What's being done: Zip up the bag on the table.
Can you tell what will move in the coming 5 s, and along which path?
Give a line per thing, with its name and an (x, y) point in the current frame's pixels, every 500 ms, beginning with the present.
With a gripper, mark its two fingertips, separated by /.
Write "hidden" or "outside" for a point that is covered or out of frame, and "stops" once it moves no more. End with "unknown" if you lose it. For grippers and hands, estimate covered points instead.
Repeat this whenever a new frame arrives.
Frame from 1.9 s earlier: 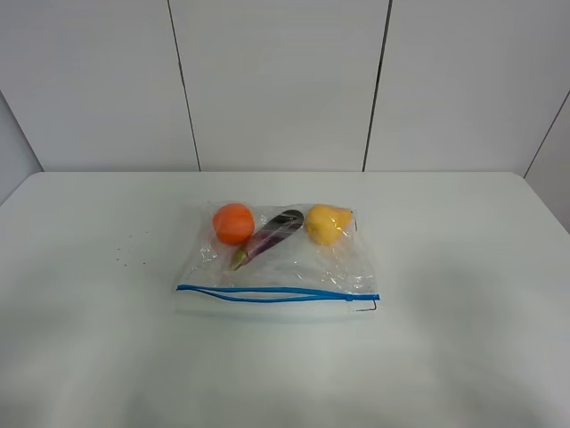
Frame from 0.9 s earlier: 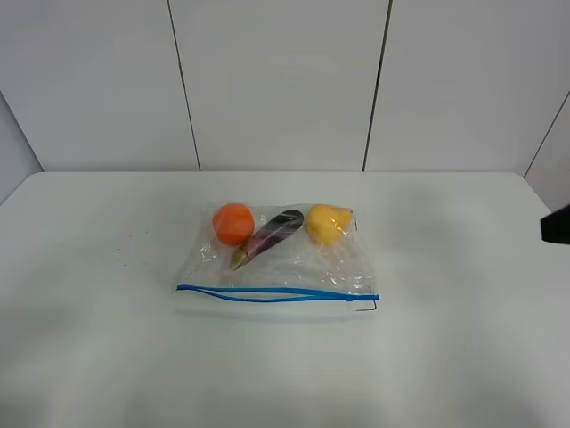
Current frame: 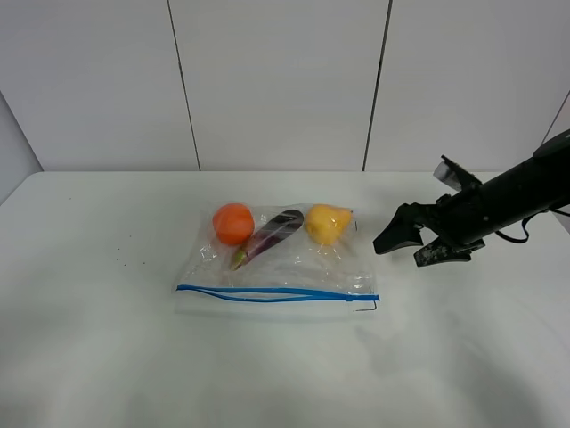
right gripper: (376, 251)/(416, 263) (353, 269)/(385, 286) (349, 273)/(372, 288) (344, 278)/(359, 290) (343, 282)/(351, 291) (344, 284)/(351, 292) (344, 286)/(350, 292) (345, 287)/(349, 293) (347, 288)/(349, 293) (348, 288)/(350, 293) (343, 280)/(345, 285)

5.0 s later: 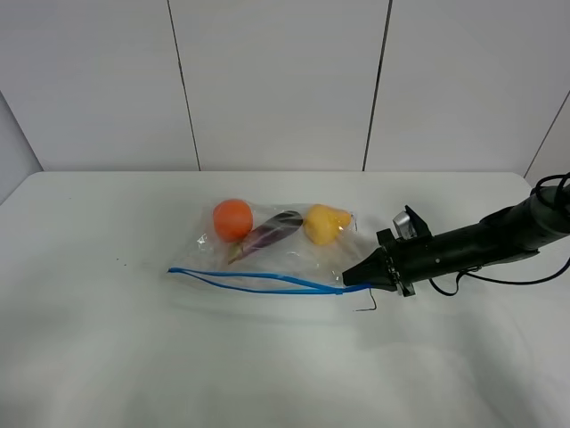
clear zip bag with blue zipper holding produce: (274, 247) (273, 240) (270, 224) (261, 221) (263, 217) stops
left gripper: outside outside outside outside outside outside outside outside (70, 49)/(102, 134) (214, 97)/(236, 177) (297, 149)/(309, 211)
right gripper: (344, 281)/(346, 286) (339, 268)/(341, 274) (342, 239)/(343, 245) (318, 235)/(319, 241) (311, 219)/(312, 226) (311, 213)/(313, 220) (312, 217)/(313, 224) (312, 215)/(313, 222) (312, 210)/(313, 217) stops

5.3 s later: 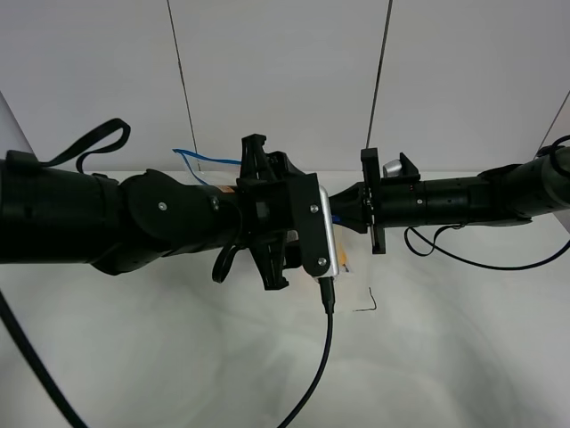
clear zip bag with blue zipper holding produce: (266, 215) (266, 215) (266, 215) (266, 215) (266, 216) (264, 215) (261, 213) (259, 212) (257, 213) (254, 213) (248, 217)
left gripper: (307, 181)/(313, 225) (306, 200)/(308, 225) (305, 206)/(308, 219) (307, 210)/(308, 217) (309, 215)/(309, 219) (297, 209)/(298, 213) (282, 201)/(282, 205) (261, 191)/(261, 194) (220, 178)/(221, 182) (181, 168)/(182, 171) (155, 164)/(156, 168)

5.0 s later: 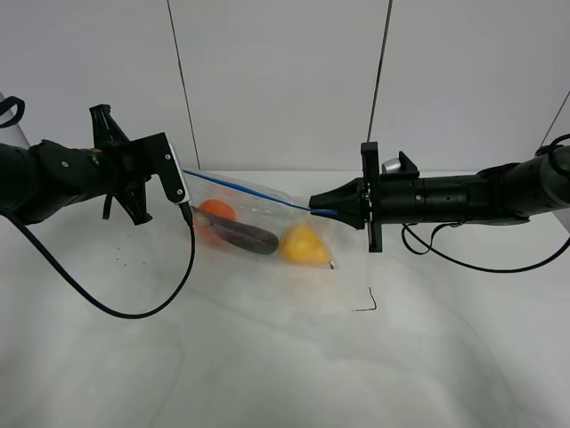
left gripper: (155, 164)/(156, 168) (152, 163)/(153, 167) (145, 161)/(152, 169) (121, 165)/(132, 185) (126, 185)/(137, 204) (86, 224)/(115, 231) (54, 247)/(100, 243) (48, 250)/(102, 244) (11, 284)/(75, 277) (1, 380)/(10, 371) outside

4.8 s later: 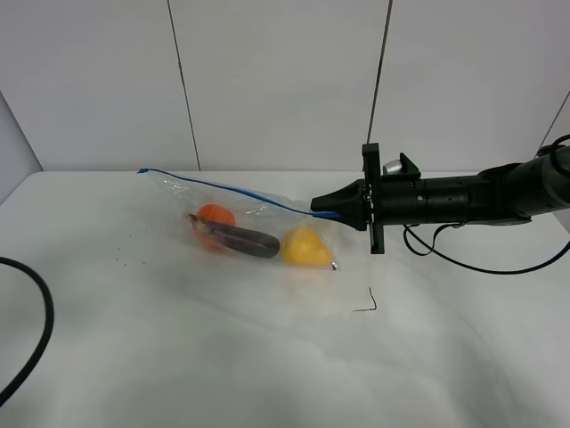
clear zip bag with blue zipper holding produce: (248, 219) (248, 219) (248, 219) (248, 222) (243, 244) (234, 282) (229, 302) stops
right gripper: (311, 204)/(313, 212) (311, 204)/(313, 212) (311, 204)/(313, 212) (310, 202)/(314, 215) (311, 213)/(323, 235) (313, 234)/(338, 268) (327, 246)/(368, 276) (403, 215)/(458, 216) (426, 220)/(483, 221) (452, 184)/(515, 186) (520, 247)/(556, 251)

